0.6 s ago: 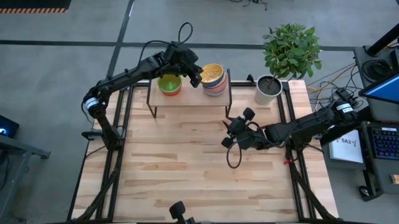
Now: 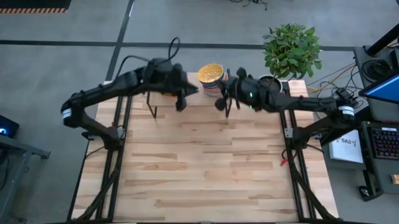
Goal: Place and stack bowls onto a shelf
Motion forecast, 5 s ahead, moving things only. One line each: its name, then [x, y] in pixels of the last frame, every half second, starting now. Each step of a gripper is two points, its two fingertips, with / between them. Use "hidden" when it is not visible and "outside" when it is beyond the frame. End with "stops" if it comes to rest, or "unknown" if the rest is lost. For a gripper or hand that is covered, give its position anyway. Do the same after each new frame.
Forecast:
robot's left gripper: [198, 87]/[198, 89] [187, 101]/[188, 103] [189, 89]/[189, 90] [198, 86]/[199, 88] [201, 83]/[202, 84] [198, 85]/[199, 87] [196, 97]/[197, 99] [179, 127]/[179, 129] [166, 129]/[166, 131] [161, 130]/[161, 131] [155, 131]/[154, 133]
robot's right gripper: [215, 81]/[215, 81] [214, 74]/[215, 74] [220, 76]/[220, 76] [229, 82]/[229, 82] [225, 84]/[225, 83] [222, 87]/[222, 87] [215, 87]/[216, 87] [217, 120]/[217, 120] [237, 127]/[237, 127] [251, 128]/[251, 128] [254, 125]/[254, 125]

